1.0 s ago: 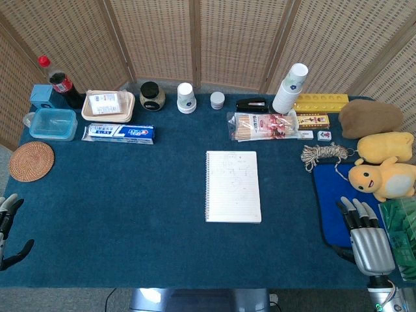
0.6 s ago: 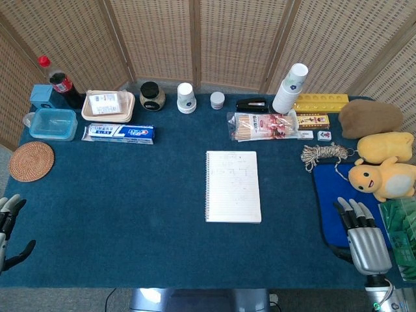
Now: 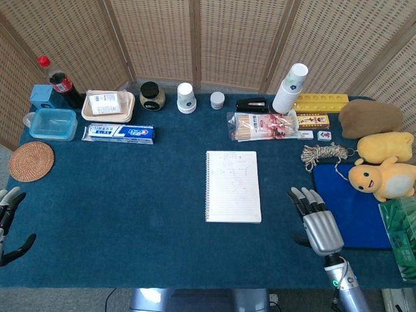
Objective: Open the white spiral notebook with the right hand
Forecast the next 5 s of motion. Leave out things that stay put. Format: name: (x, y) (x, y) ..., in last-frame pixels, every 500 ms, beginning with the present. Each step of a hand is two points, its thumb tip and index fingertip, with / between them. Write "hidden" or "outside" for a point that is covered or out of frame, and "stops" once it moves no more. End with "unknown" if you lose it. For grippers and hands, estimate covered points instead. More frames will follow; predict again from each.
white spiral notebook: (233, 187) (233, 187) (233, 187) (233, 187) (233, 187) (230, 184) (222, 177) (219, 173) (218, 173) (216, 173) (198, 173)
left robot hand: (35, 235)/(25, 194) (43, 231)/(36, 190) (45, 231)/(38, 190) (43, 232)/(36, 191) (41, 233)/(33, 192) (39, 233)/(30, 192) (37, 233)/(27, 192) (34, 234)/(23, 194) (31, 237)/(18, 196) (27, 239)/(12, 199) (22, 241)/(6, 202)
right robot hand: (292, 236)/(287, 192) (272, 229)/(264, 185) (265, 226)/(255, 185) (264, 227)/(253, 187) (261, 224)/(250, 186) (257, 220)/(248, 183) (248, 211)/(244, 174) (231, 203)/(233, 163) (204, 201)/(209, 157) (182, 214)/(183, 168) (171, 224)/(168, 177)

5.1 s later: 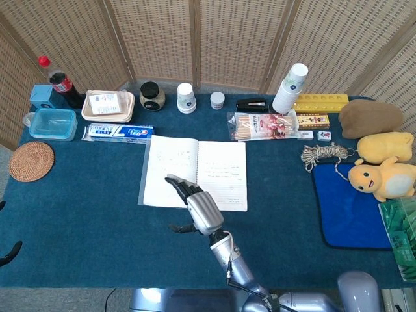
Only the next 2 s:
left robot hand: (21, 242)/(5, 202) (23, 241)/(8, 201) (27, 242)/(15, 202) (34, 240)/(27, 203) (32, 240)/(27, 212)
right robot hand: (169, 226)/(165, 179) (177, 222)/(173, 174) (230, 218)/(225, 172) (294, 224)/(290, 181) (316, 235)/(313, 196)

